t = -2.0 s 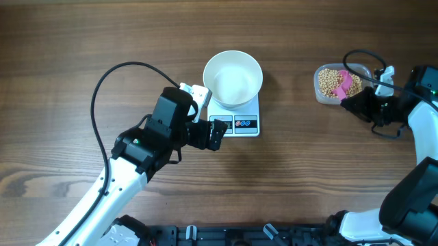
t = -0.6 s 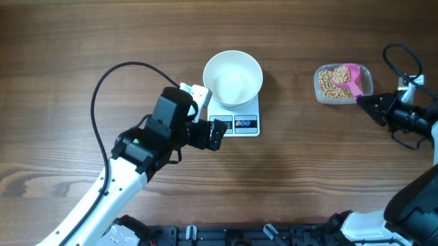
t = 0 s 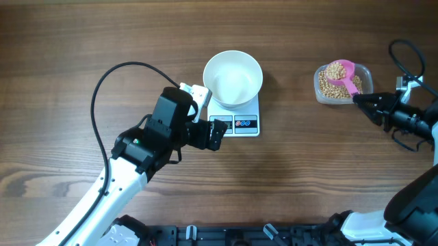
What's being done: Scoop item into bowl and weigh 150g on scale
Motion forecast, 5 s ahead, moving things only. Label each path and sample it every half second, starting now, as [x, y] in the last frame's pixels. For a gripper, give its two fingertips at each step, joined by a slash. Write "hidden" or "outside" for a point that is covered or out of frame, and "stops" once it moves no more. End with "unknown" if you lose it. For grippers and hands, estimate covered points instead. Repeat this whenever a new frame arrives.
pink measuring scoop: [342, 74] [322, 69] [281, 68] [251, 68] [239, 66] [241, 64] [237, 58] [236, 54] [236, 51] [288, 56] [372, 60]
robot's right gripper: [354, 97]/[354, 98] [342, 96]/[342, 96] [299, 88]/[299, 88] [267, 83]/[267, 83] [257, 85]/[258, 85] [259, 82]/[260, 82] [257, 78]/[257, 78] [261, 75]/[261, 75] [254, 75]/[254, 75] [308, 55]/[308, 55] [373, 83]/[373, 83]

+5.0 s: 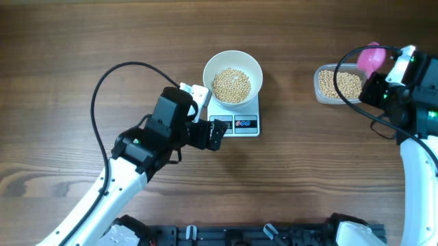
pink measuring scoop: [372, 60] [366, 71] [354, 77] [343, 78] [337, 80] [339, 82] [338, 83] [340, 84] [354, 79] [355, 72] [323, 67]
robot's right gripper: [373, 83]/[373, 83] [357, 92]/[358, 92] [354, 98]/[355, 98] [338, 99]/[339, 99] [335, 99]/[335, 99] [343, 98]/[343, 98] [340, 101]/[341, 101] [348, 102]/[348, 102] [366, 98]/[366, 98] [377, 99]/[377, 99] [340, 91]/[340, 91]

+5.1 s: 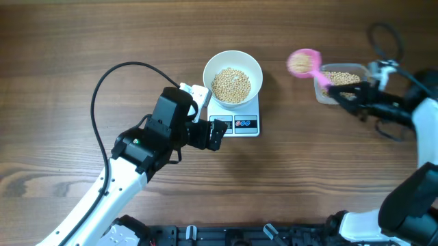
pink measuring scoop: [307, 66] [255, 69] [248, 60] [242, 56] [245, 52] [248, 52] [273, 47] [346, 56] [355, 73] [353, 78] [346, 81]
robot's right gripper: [324, 90]/[324, 90] [278, 87]/[278, 87] [266, 81]/[267, 81] [261, 78]/[261, 77] [263, 76]/[264, 76] [261, 76]/[262, 75] [284, 66]/[284, 66] [363, 87]/[363, 87] [362, 95]/[363, 95] [360, 99]/[360, 99] [344, 101]/[345, 100]

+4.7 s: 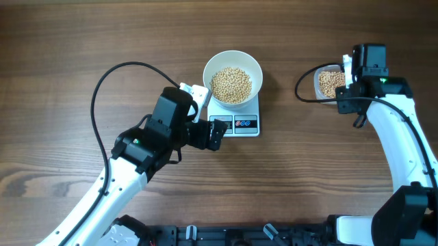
pink measuring scoop: [355, 79] [339, 81] [338, 83] [340, 85] [338, 85] [339, 83] [346, 84] [354, 79] [336, 74] [296, 65] [256, 56]
robot's right gripper: [355, 99]/[356, 99] [339, 101]/[339, 101] [342, 102]/[342, 102] [346, 103]/[347, 103] [339, 106]/[339, 106] [346, 103]/[346, 103] [357, 107]/[357, 107] [361, 106]/[361, 106] [346, 101]/[346, 101] [300, 101]/[300, 101] [275, 81]/[275, 81]

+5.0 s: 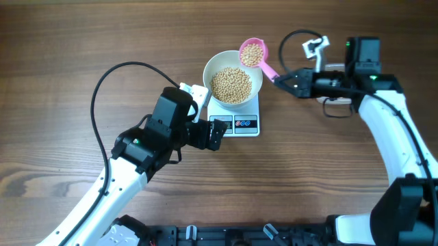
pink measuring scoop: [256, 56] [247, 55] [249, 55] [239, 68] [237, 70] [238, 70] [242, 64] [250, 60] [291, 57] [332, 54] [369, 54]
robot's right gripper: [275, 81]/[275, 81] [262, 80]/[262, 80] [263, 79]/[263, 79] [257, 93]/[257, 93] [260, 90]/[260, 90] [259, 91]/[259, 91] [261, 84]/[262, 83] [264, 82]/[264, 81] [255, 80]/[255, 80] [319, 52]/[319, 52] [370, 79]/[370, 80]

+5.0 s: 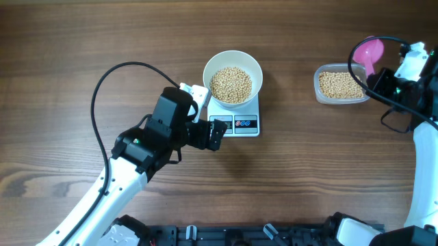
pink measuring scoop: [369, 54] [368, 63] [352, 70] [350, 77] [342, 81] [337, 84] [346, 82] [354, 78] [355, 74] [353, 68] [348, 57]
robot's right gripper: [370, 79]/[370, 80] [372, 88]/[372, 88] [360, 93]/[360, 93] [360, 102]/[360, 102] [343, 106]/[343, 106] [341, 103]/[342, 104] [355, 104]/[355, 104] [365, 101]/[365, 101] [365, 99]/[365, 99] [363, 95]/[363, 95] [357, 84]/[357, 84]

